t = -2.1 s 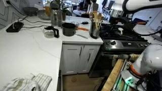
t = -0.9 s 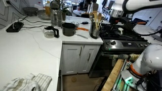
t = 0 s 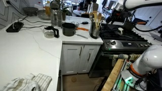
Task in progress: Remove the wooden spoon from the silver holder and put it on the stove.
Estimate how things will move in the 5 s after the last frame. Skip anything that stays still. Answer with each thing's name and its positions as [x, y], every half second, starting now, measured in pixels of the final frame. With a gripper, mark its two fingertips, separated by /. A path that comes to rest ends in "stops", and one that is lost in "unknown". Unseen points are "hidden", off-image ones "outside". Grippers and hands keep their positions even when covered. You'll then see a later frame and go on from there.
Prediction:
wooden spoon: [98, 24] [98, 24] [98, 24] [98, 24] [98, 24] [98, 24] [97, 24] [97, 24] [97, 24] [99, 22] [100, 20]
gripper: [111, 24]/[106, 26] [111, 24]/[105, 25] [108, 22]/[103, 23] [104, 22]/[99, 22] [100, 23]/[98, 23] [100, 23]/[98, 23] [99, 22]/[96, 22] [99, 23]/[97, 23] [99, 23]/[97, 23] [99, 22]/[98, 22] [102, 17]/[100, 17]

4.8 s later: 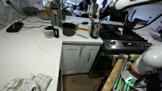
wooden spoon: [99, 20] [100, 18] [101, 16] [104, 15] [113, 18] [121, 23] [123, 29] [123, 30] [124, 32] [124, 34] [124, 36]
gripper: [101, 19]/[99, 19] [103, 14]/[102, 14] [104, 10]/[103, 10] [106, 10]/[104, 9] [115, 13]/[113, 13] [124, 21]/[122, 20] [126, 29]/[125, 27] [126, 29]/[124, 28] [126, 31]/[125, 30] [127, 34]/[126, 32] [126, 37]/[125, 36]

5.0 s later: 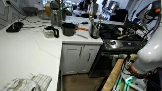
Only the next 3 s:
gripper: [126, 37]/[125, 36] [126, 37]/[124, 34] [130, 33]/[125, 30] [128, 28]/[122, 25] [124, 22]/[118, 20] [131, 15]/[126, 12] [134, 15]/[129, 12]

